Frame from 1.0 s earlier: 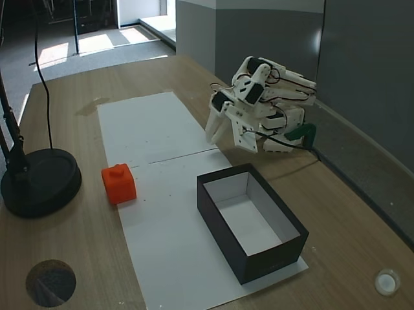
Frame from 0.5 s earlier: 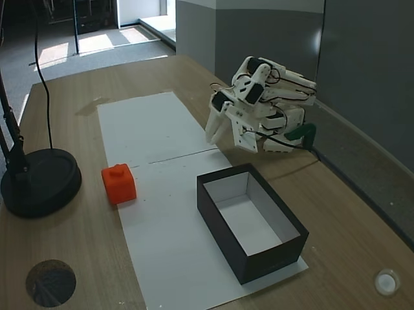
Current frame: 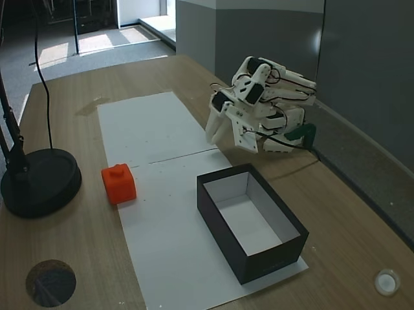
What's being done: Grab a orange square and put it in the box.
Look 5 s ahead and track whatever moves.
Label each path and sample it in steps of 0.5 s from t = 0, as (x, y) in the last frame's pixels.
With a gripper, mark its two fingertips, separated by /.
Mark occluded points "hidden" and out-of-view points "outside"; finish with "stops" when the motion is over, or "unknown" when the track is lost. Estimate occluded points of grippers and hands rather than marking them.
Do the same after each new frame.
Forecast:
orange cube: (119, 184) (119, 184) (119, 184) (119, 184) (119, 184) (123, 173) (143, 117) (162, 61) (226, 128) (229, 166) (236, 190)
white robot gripper: (208, 141)/(212, 143) (197, 129)/(201, 131) (180, 99)/(182, 103) (150, 128)/(162, 129) (119, 157)/(142, 156) (100, 168)/(131, 167) (129, 105)/(158, 111) (158, 42)/(184, 56) (230, 123)/(235, 118) (232, 167)/(236, 157) (248, 171)/(250, 160)

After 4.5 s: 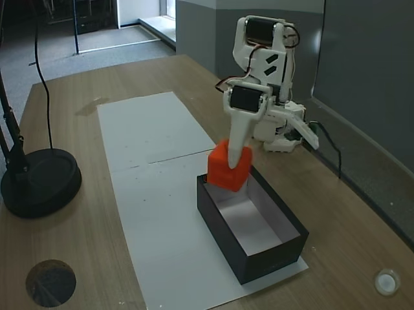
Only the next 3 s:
orange cube: (229, 166) (236, 190) (244, 214) (250, 224) stops
white robot gripper: (232, 167)/(236, 157) (248, 171)/(250, 160) (264, 175)/(263, 164) (219, 127)/(223, 128) (199, 54)/(201, 59) (196, 65)/(198, 69) (192, 90)/(194, 94)

